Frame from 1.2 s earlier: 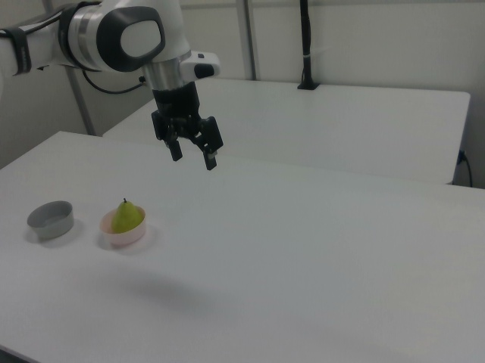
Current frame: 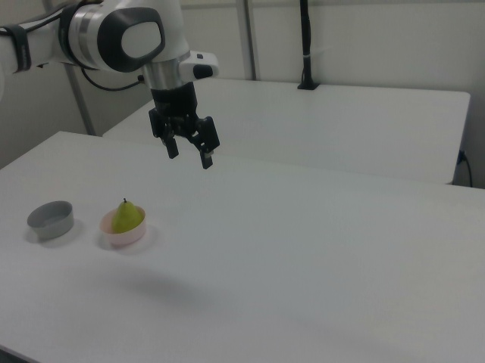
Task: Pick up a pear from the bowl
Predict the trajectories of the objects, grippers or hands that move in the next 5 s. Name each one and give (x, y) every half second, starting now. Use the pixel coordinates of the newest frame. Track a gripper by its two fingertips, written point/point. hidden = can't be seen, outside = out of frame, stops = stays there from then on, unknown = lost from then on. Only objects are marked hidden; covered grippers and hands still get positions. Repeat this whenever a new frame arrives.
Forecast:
green pear: (127, 219) (127, 219) (127, 219) (127, 219) (127, 219) (125, 219) (127, 211) (130, 202) (161, 205) (194, 209) (217, 217)
gripper: (208, 167)/(177, 158) (191, 169)/(159, 162) (155, 173)/(122, 170) (126, 186)/(95, 185) (131, 208)/(102, 207) (132, 222)/(111, 221) (132, 221)/(112, 221) (137, 206)/(117, 205) (149, 187)/(128, 184) (203, 201)/(180, 197) (229, 227)/(206, 224)

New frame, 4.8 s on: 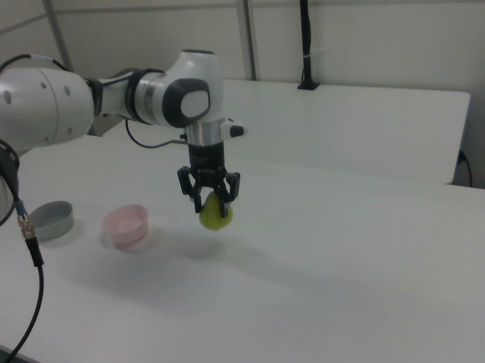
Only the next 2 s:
green pear: (215, 211) (221, 227) (224, 236) stops
gripper: (224, 216)/(201, 212) (232, 239)/(209, 236) (238, 235)/(205, 230) (247, 186)/(214, 181) (239, 167)/(206, 162)

